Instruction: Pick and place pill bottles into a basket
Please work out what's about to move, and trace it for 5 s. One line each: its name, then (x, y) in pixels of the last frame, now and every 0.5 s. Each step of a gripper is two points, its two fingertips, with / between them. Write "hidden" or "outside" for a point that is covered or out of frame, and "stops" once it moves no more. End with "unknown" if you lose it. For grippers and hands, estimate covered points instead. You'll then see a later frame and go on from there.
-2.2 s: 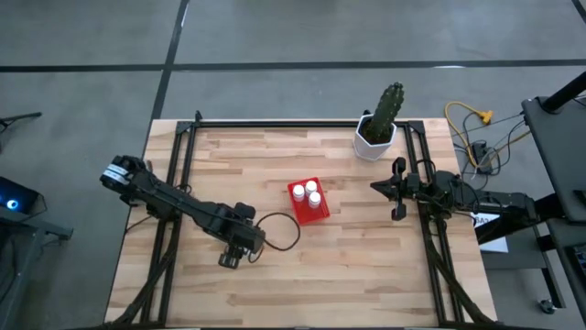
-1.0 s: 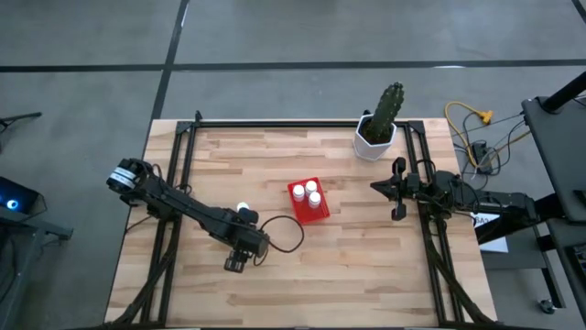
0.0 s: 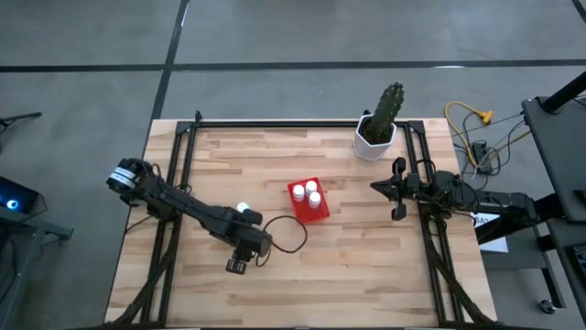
robot's left gripper: (256, 246)/(253, 255) (263, 234)/(260, 243) (272, 221)/(269, 230) (273, 214)/(270, 223) (274, 205)/(272, 214) (285, 194)/(284, 203) (296, 196)/(294, 205) (307, 200)/(304, 209) (309, 204)/(306, 213) (309, 207)/(307, 216) (305, 208)/(302, 217)

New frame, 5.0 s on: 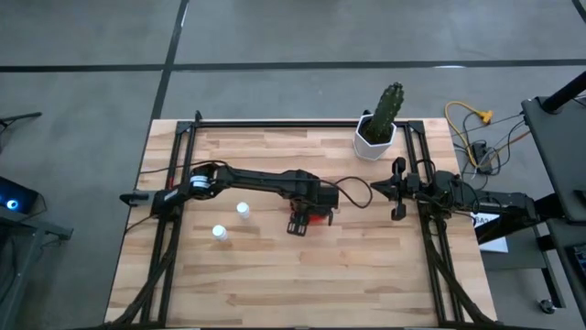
robot's left gripper: (305, 208)/(302, 217) (296, 208)/(294, 217) (299, 206)/(297, 215) (303, 208)/(301, 216) (305, 210)/(303, 218) (307, 211)/(305, 220) (309, 210)/(307, 221) (310, 210)/(307, 222) (299, 202)/(296, 215) (289, 208)/(287, 220) (294, 213)/(291, 225)

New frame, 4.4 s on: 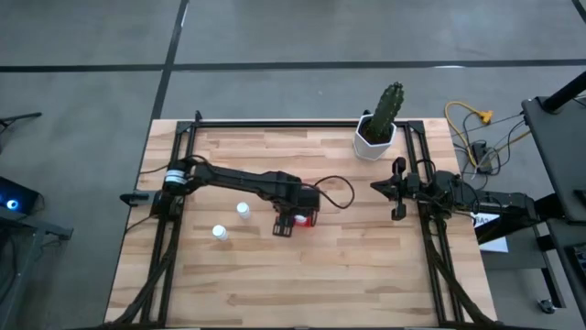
robot's left gripper: (292, 206)/(289, 219) (291, 211)/(289, 224) (298, 215)/(295, 227) (299, 216)/(296, 228) (292, 225)/(286, 238) (288, 228)/(285, 241) (268, 228)/(264, 242) (236, 227)/(236, 240) (222, 227)/(221, 240) stops

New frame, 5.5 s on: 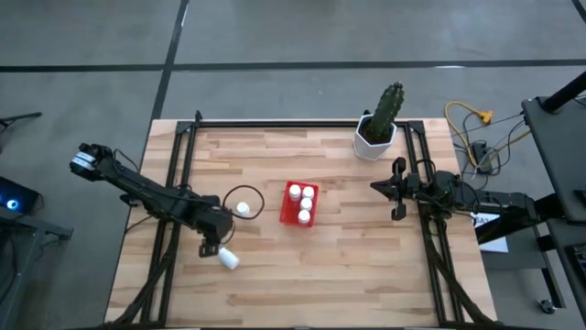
white pill bottle: (228, 258) (220, 269) hidden hidden hidden hidden hidden hidden hidden hidden (298, 256)
robot's left gripper: (222, 229)/(222, 241) (230, 252)/(226, 264) (222, 261)/(217, 274) (223, 265)/(217, 279) (231, 255)/(224, 267) (241, 255)/(235, 267) (239, 258)/(235, 267) (243, 260)/(240, 269) (254, 251)/(251, 260) (274, 243)/(272, 252) (292, 251)/(289, 260)

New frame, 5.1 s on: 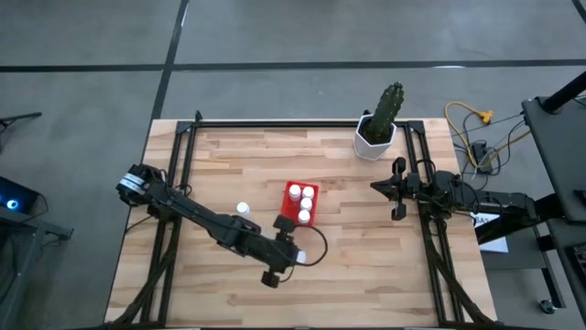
white pill bottle: (298, 256) (323, 232) (314, 197) (311, 175) (311, 163) (311, 154) (310, 146) (309, 142) stops
robot's left gripper: (301, 252)/(298, 261) (329, 224)/(330, 235) (318, 183)/(320, 192) (309, 161)/(310, 167) (309, 147)/(309, 151) (312, 142)/(312, 146) (311, 138)/(310, 141) (309, 129)/(308, 131) stops
robot's right gripper: (370, 185)/(370, 185) (371, 184)/(371, 184) (371, 183)/(371, 183) (367, 195)/(367, 195) (348, 187)/(348, 186) (320, 172)/(321, 166) (318, 172)/(323, 156) (317, 162)/(326, 141) (316, 160)/(325, 139) (311, 156)/(321, 137) (310, 155)/(319, 138)

